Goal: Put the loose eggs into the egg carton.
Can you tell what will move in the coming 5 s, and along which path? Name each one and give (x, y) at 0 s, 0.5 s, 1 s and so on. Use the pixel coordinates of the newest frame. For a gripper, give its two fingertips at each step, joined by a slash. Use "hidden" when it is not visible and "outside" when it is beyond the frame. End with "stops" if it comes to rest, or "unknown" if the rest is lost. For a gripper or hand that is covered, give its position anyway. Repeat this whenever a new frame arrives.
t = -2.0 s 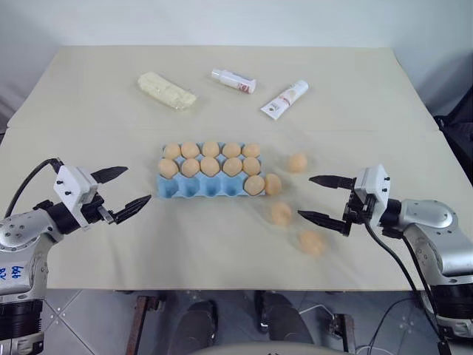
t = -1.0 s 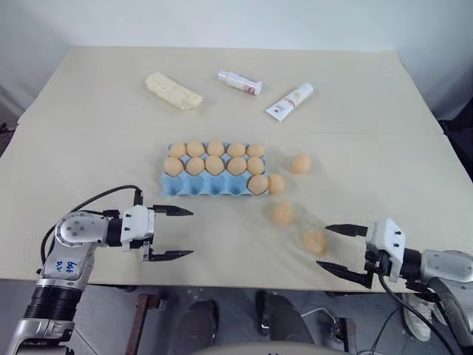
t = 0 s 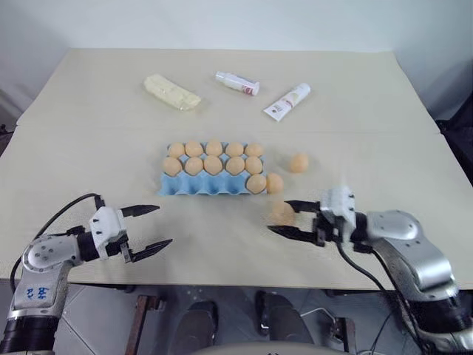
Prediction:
brown egg: (283, 214) (237, 187) (234, 183) (233, 183) (236, 183) (236, 183) (228, 183) hidden (233, 183) (228, 183) (228, 183)
brown egg: (281, 213) (282, 213) (282, 212) (280, 212) (282, 212) (282, 211) (218, 173) (210, 175) (213, 182) (207, 182) (207, 183)
left gripper: (160, 207)/(173, 240) (142, 213)/(159, 243) (145, 201)/(163, 231) (190, 197)/(200, 231) (193, 195)/(201, 228) (176, 199)/(189, 231) (125, 199)/(150, 221) (132, 195)/(158, 219) (158, 185)/(179, 212) (183, 179)/(197, 209) (180, 187)/(197, 217)
right gripper: (284, 201)/(268, 227) (235, 173)/(225, 199) (245, 165)/(237, 203) (338, 206)/(321, 237) (295, 192)/(280, 222) (275, 200)/(267, 218) (211, 161)/(203, 185) (220, 155)/(209, 184) (282, 162)/(263, 193) (358, 181)/(328, 199) (311, 132)/(286, 147)

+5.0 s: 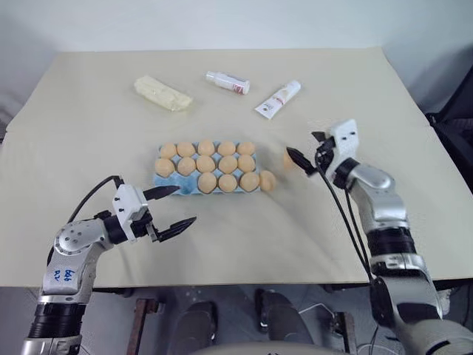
brown egg: (292, 159) (291, 158) (196, 153) (180, 166) (187, 186) (186, 185) (186, 185) (186, 185) (181, 186) (180, 187) (177, 188)
brown egg: (268, 180) (265, 181) hidden hidden hidden (268, 181) (268, 181) (268, 182) (279, 189) (198, 175) (158, 178)
left gripper: (180, 187)/(197, 217) (169, 189)/(188, 217) (113, 204)/(142, 221) (118, 200)/(146, 218) (145, 189)/(171, 211) (178, 187)/(195, 216) (182, 188)/(197, 218) (170, 194)/(189, 222) (157, 193)/(177, 220) (127, 204)/(154, 224) (115, 208)/(145, 226)
right gripper: (311, 132)/(286, 147) (285, 146)/(273, 155) (186, 141)/(176, 157) (189, 145)/(178, 167) (228, 148)/(213, 179) (302, 183)/(284, 210) (287, 176)/(275, 203) (265, 172)/(253, 196) (279, 178)/(266, 197) (201, 165)/(187, 187) (159, 157)/(148, 184)

